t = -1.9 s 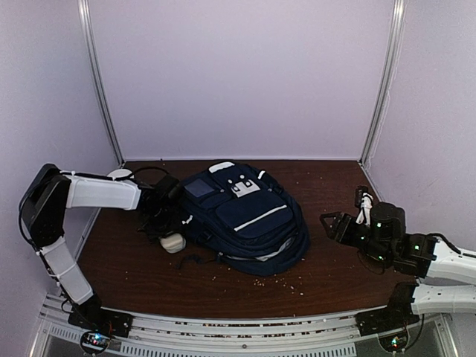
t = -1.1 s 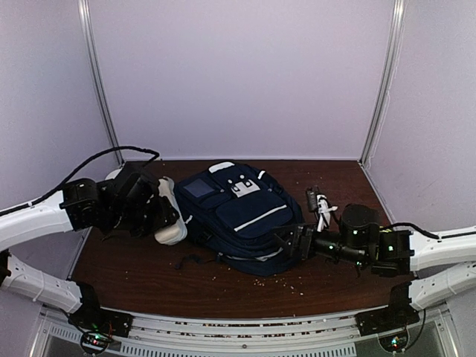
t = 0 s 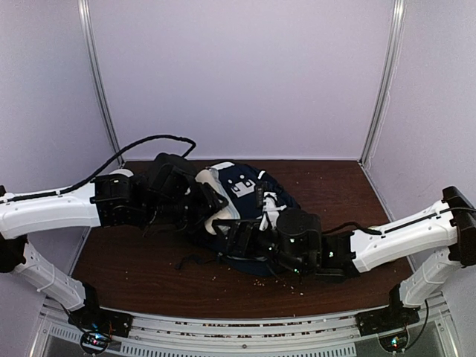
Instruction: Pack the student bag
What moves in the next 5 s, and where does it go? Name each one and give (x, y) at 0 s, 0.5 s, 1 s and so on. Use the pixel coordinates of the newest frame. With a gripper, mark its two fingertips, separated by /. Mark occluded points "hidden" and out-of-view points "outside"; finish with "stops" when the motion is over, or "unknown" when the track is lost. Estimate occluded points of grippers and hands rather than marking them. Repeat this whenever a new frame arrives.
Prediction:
beige zippered pouch: (217, 202) (219, 198) (230, 196) (270, 200) (315, 215) (338, 215) (346, 219) (343, 217) (321, 205) (302, 224) (291, 234)
left gripper: (228, 202)/(219, 198) (231, 198)/(221, 191) (230, 184)/(213, 170) (204, 153)/(194, 149) (229, 206)/(230, 190) (264, 237)/(276, 226) (276, 257)/(291, 252) (275, 246)/(281, 243) (256, 197)/(260, 194) (254, 200)/(258, 196) (252, 200)/(257, 197)
right gripper: (213, 223)/(222, 219) (212, 215)/(222, 214) (225, 211)/(232, 209) (276, 201)/(282, 200) (321, 215)/(326, 213) (345, 215)/(349, 213) (351, 219)/(355, 217) (349, 217)/(353, 216) (329, 204)/(334, 203) (308, 221)/(314, 219) (296, 233)/(302, 229)

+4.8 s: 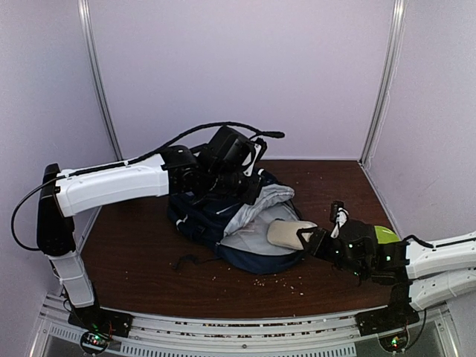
beige zippered pouch: (292, 234) (291, 233) (290, 232) (286, 224) (274, 217) hidden hidden (261, 212) (259, 212) (259, 212) (251, 208)
left gripper: (253, 201)/(257, 197) (251, 200)/(256, 196) (250, 199)/(255, 194) (249, 195)/(254, 191) (261, 194)/(266, 189) (266, 195)/(271, 190) (262, 194)/(267, 190) (258, 193)/(263, 189) (257, 192)/(263, 187) (260, 194)/(265, 190) (248, 187)/(253, 183)
right gripper: (297, 231)/(302, 228) (296, 235)/(302, 231) (295, 238)/(302, 234) (290, 232)/(297, 228) (271, 218)/(280, 214) (262, 215)/(269, 209) (262, 212)/(268, 206) (263, 210)/(269, 203) (262, 212)/(268, 203) (257, 211)/(263, 203) (254, 202)/(260, 194)

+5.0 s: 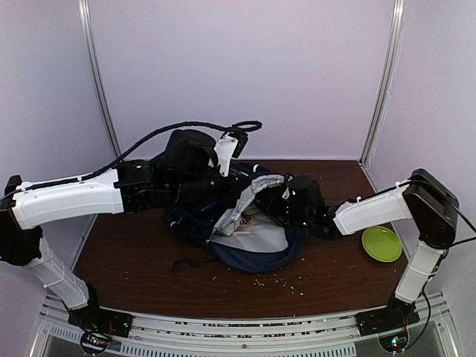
beige zippered pouch: (251, 208) (236, 198) (226, 195) (220, 193) (214, 189) (213, 187) (214, 187) (214, 187) (214, 189) (213, 191) (213, 194)
navy blue backpack: (237, 216) (220, 202) (209, 194) (199, 189) (192, 186) (191, 185) (192, 185) (192, 186) (191, 189) (192, 194) (193, 199)
pink smartphone: hidden hidden (216, 238) (216, 238) (215, 236) (213, 235) (212, 235) (213, 238) (231, 248) (240, 254) (242, 257)
left gripper: (247, 186)/(251, 182) (212, 154)/(215, 149) (199, 138)/(201, 132) (195, 134)/(198, 129) (190, 133)/(192, 128) (186, 133)/(188, 128) (184, 133)/(186, 128) (181, 135)/(183, 130) (177, 140)/(179, 134) (175, 146)/(177, 141) (173, 153)/(176, 148)
right gripper: (254, 201)/(260, 193) (280, 201)/(286, 199) (270, 231)/(274, 223) (234, 250)/(236, 238) (213, 246)/(219, 234) (209, 244)/(217, 231) (209, 243)/(216, 231) (211, 247)/(220, 234) (232, 259)/(242, 247) (241, 264)/(253, 253) (239, 265)/(253, 254)

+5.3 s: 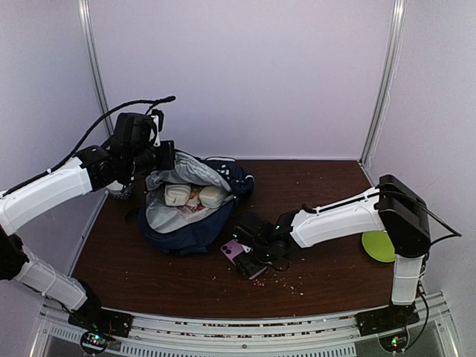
navy blue backpack: (193, 202) (196, 210) stops
pink smartphone: (243, 259) (262, 265) (275, 267) (281, 264) (282, 258) (283, 251) (282, 247) (282, 245) (277, 232) (271, 217) (221, 155)
left gripper: (173, 157)/(175, 152) (182, 181)/(184, 172) (202, 198)/(204, 182) (227, 216)/(227, 201) (245, 225)/(246, 213) (263, 233)/(265, 225) (273, 236)/(271, 231) (276, 234)/(273, 230) (271, 220)/(268, 216) (263, 202)/(261, 199) (214, 144)/(211, 141)
right gripper: (239, 266)/(253, 255) (258, 272)/(272, 261) (271, 273)/(285, 263) (276, 271)/(290, 260) (277, 267)/(293, 256) (279, 264)/(295, 251) (277, 261)/(294, 248) (276, 260)/(294, 245) (277, 246)/(292, 235) (277, 228)/(289, 222) (311, 195)/(319, 194)

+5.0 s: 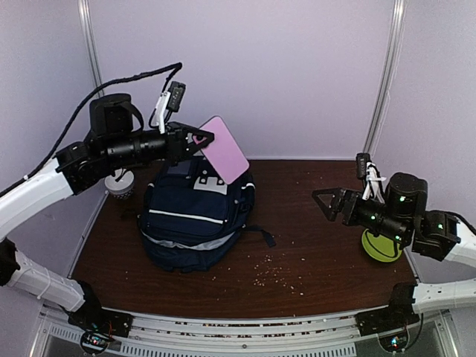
pink smartphone: (222, 150) (210, 237) (238, 256) (258, 269) (259, 267) (263, 262) (265, 257) (269, 253) (281, 216) (297, 218) (309, 221)
left gripper: (214, 138)/(212, 135) (207, 241)/(205, 235) (235, 268)/(232, 264) (254, 287)/(251, 284) (257, 286)/(254, 283) (262, 282)/(259, 279) (263, 268)/(256, 267) (264, 246)/(250, 248) (241, 205)/(250, 234) (214, 233)/(226, 236) (194, 251)/(210, 240)
right gripper: (312, 194)/(320, 193) (294, 204)/(299, 199) (279, 228)/(283, 224) (269, 245)/(272, 242) (266, 247)/(269, 244) (264, 245)/(268, 242) (266, 242)/(269, 239) (268, 241)/(271, 238) (282, 206)/(286, 204) (298, 209)/(302, 207) (310, 213)/(314, 211)

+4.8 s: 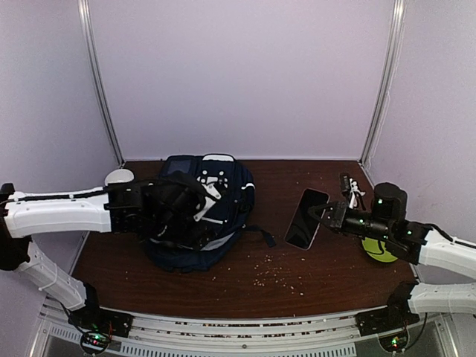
navy blue backpack: (197, 212) (197, 212) (202, 215) (210, 220) (221, 226) (224, 229) stops
pink smartphone: (307, 219) (313, 224) (311, 232) (307, 241) (290, 240) (275, 236) (261, 233) (254, 236) (252, 238) (245, 237) (245, 237)
left gripper: (197, 249)/(212, 237) (190, 255)/(206, 245) (208, 233)/(219, 226) (239, 202)/(244, 198) (264, 207)/(269, 203) (273, 205)/(278, 201) (280, 203)/(284, 199) stops
right gripper: (308, 210)/(312, 208) (313, 216)/(317, 214) (312, 224)/(316, 222) (308, 233)/(312, 231) (293, 234)/(296, 231) (279, 232)/(282, 228) (266, 230)/(270, 226) (261, 232)/(264, 228) (262, 234)/(265, 229) (254, 233)/(258, 228) (254, 234)/(257, 228)

